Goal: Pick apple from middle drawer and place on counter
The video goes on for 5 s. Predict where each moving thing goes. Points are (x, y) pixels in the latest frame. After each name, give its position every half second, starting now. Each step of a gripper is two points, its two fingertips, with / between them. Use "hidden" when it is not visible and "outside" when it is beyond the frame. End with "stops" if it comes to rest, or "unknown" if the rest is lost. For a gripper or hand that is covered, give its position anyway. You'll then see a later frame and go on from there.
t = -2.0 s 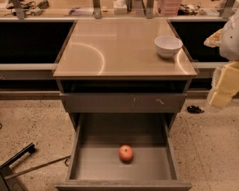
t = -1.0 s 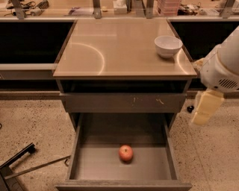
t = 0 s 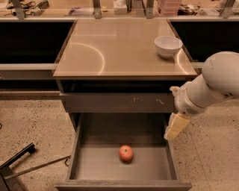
robot gripper: (167, 139)/(170, 89) (159, 148)/(160, 100) (150, 157)/(150, 112) (147, 162)/(145, 119) (142, 164)/(139, 123) (136, 168)/(131, 128) (130, 173)/(123, 134) (129, 170)/(127, 132) (128, 166)/(130, 129) (131, 168)/(135, 132) (130, 169)/(135, 134)

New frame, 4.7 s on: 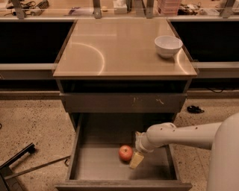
red apple: (126, 153) (126, 153) (126, 153) (126, 153) (126, 153) (126, 153) (126, 153) (126, 153) (126, 153) (124, 148) (122, 144)
robot gripper: (131, 169)/(136, 132) (129, 169)/(134, 134) (128, 171)/(132, 136) (125, 171)/(128, 137) (121, 170)/(122, 135) (122, 170)/(123, 137) (121, 168)/(122, 139) (119, 163)/(120, 145) (119, 163)/(120, 145) (118, 157)/(118, 140) (116, 154)/(116, 137)

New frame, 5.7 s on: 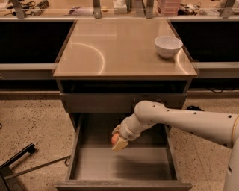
red apple: (119, 140) (115, 127) (110, 115) (107, 107) (111, 93) (120, 71) (126, 56) (127, 48) (127, 43) (129, 42) (130, 47)
robot gripper: (114, 150)/(112, 133) (109, 139)/(107, 121) (104, 128)/(101, 108) (101, 121)/(97, 100) (104, 107)/(101, 85) (111, 85)/(109, 59) (118, 71)/(117, 42) (119, 62)/(119, 34) (120, 57)/(120, 31) (122, 54)/(123, 31) (123, 56)/(125, 36)

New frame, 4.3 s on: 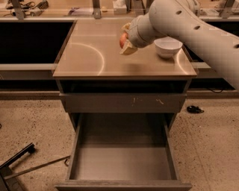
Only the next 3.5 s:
red apple: (128, 41) (130, 45) (131, 50) stops
robot gripper: (121, 53)/(122, 29) (122, 55)/(124, 34) (124, 57)/(126, 40) (124, 58)/(127, 40) (124, 58)/(127, 40) (124, 58)/(127, 40) (125, 61)/(129, 37) (126, 65)/(130, 33)

